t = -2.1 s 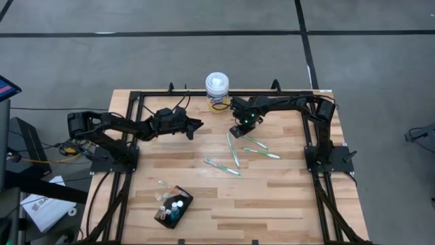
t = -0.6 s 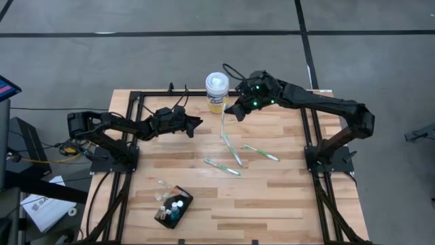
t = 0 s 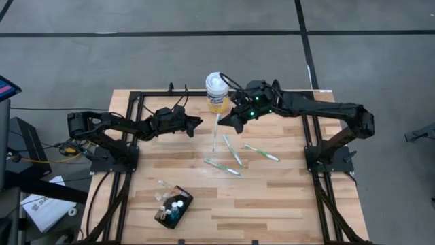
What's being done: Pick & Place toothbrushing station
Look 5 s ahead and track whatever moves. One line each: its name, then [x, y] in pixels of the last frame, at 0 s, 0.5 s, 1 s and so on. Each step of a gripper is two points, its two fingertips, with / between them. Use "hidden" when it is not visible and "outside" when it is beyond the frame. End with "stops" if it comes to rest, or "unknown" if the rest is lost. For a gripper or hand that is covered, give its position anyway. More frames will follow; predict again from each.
green and white toothbrush: [215, 133] [217, 137] [217, 144] [206, 147] [197, 159] [189, 173] [182, 187] [178, 191] stops
robot's left gripper: [200, 118]/[203, 120] [200, 118]/[203, 120] [202, 121]/[204, 123] [206, 135]/[208, 138] [206, 138]/[208, 142] [207, 142]/[208, 145] [207, 142]/[208, 145] [207, 142]/[208, 145] [207, 142]/[208, 145] [202, 145]/[203, 148] [201, 145]/[203, 148]
robot's right gripper: [218, 124]/[218, 124] [217, 130]/[217, 130] [214, 144]/[214, 144] [201, 151]/[201, 151] [176, 171]/[176, 171] [173, 183]/[173, 183] [176, 187]/[176, 187] [177, 188]/[177, 188] [174, 191]/[174, 191] [169, 194]/[169, 194] [170, 192]/[170, 192]

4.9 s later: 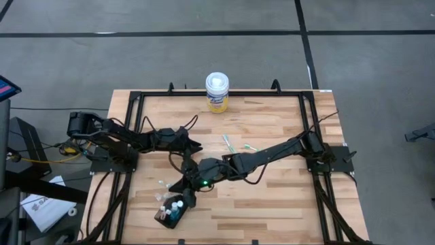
robot's right gripper: [169, 190]/[169, 190] [172, 197]/[172, 197] [176, 190]/[176, 190] [177, 189]/[177, 189] [177, 188]/[177, 188] [177, 189]/[177, 189] [180, 191]/[180, 191] [177, 196]/[177, 196] [177, 200]/[177, 200] stops

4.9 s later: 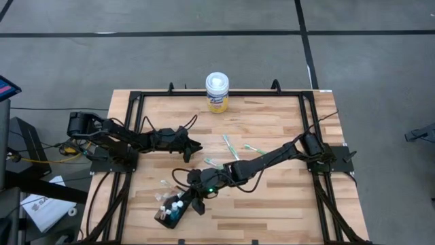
robot's left gripper: [201, 144]/[202, 148] [201, 144]/[203, 148] [201, 144]/[203, 147] [185, 98]/[185, 102] [173, 112]/[174, 116] [177, 118]/[179, 122] [182, 111]/[184, 115] [182, 108]/[185, 112] [182, 115]/[185, 119] stops
robot's right gripper: [180, 200]/[180, 200] [181, 203]/[181, 200] [188, 189]/[190, 182] [209, 138]/[211, 132] [235, 131]/[237, 126] [246, 151]/[249, 147] [245, 148]/[248, 144] [246, 142]/[249, 138] [245, 151]/[248, 148] [247, 152]/[250, 149] [249, 154]/[251, 151]

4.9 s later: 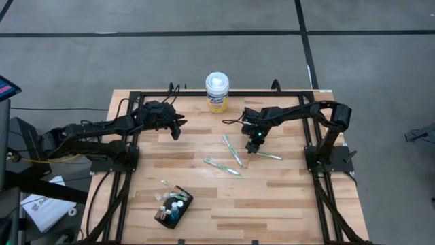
green and white toothbrush: [264, 154] [261, 157] [251, 150] [224, 131] [200, 149] [193, 172] [187, 188] [184, 182] [181, 186] stops
robot's right gripper: [248, 154]/[250, 151] [250, 151]/[250, 151] [243, 144]/[243, 144] [226, 119]/[226, 119] [197, 139]/[197, 139] [190, 175]/[190, 175] [185, 180]/[185, 180] [182, 174]/[182, 174] [177, 177]/[177, 177] [176, 179]/[177, 179] [175, 183]/[175, 183]

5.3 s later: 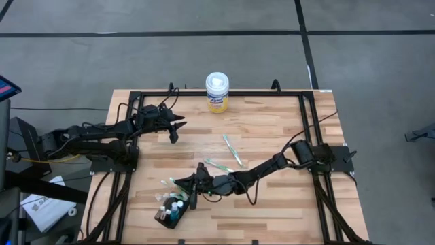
robot's left gripper: [185, 118]/[187, 122] [185, 117]/[187, 122] [185, 117]/[187, 122] [185, 117]/[187, 122] [187, 121]/[188, 125] [186, 134]/[188, 138] [198, 131]/[200, 136] [201, 150]/[200, 156] [203, 153]/[202, 159] [206, 153]/[205, 158] [206, 155]/[205, 160]
robot's right gripper: [175, 182]/[175, 182] [176, 188]/[176, 188] [179, 194]/[179, 194] [177, 190]/[179, 183] [188, 150]/[192, 143] [208, 117]/[212, 110] [217, 105]/[217, 98] [217, 96]/[217, 90] stops

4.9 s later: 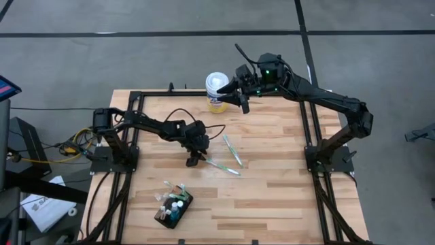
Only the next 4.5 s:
green and white toothbrush: [222, 167] [224, 164] [219, 157] [206, 146] [179, 156] [160, 167] [142, 176] [132, 189] [128, 207] [145, 220]
robot's left gripper: [206, 155]/[205, 160] [206, 159]/[205, 164] [207, 158]/[207, 158] [194, 151]/[194, 151] [170, 154]/[170, 154] [146, 170]/[146, 170] [129, 172]/[129, 172] [115, 180]/[115, 180] [112, 200]/[112, 200] [130, 219]/[130, 219]

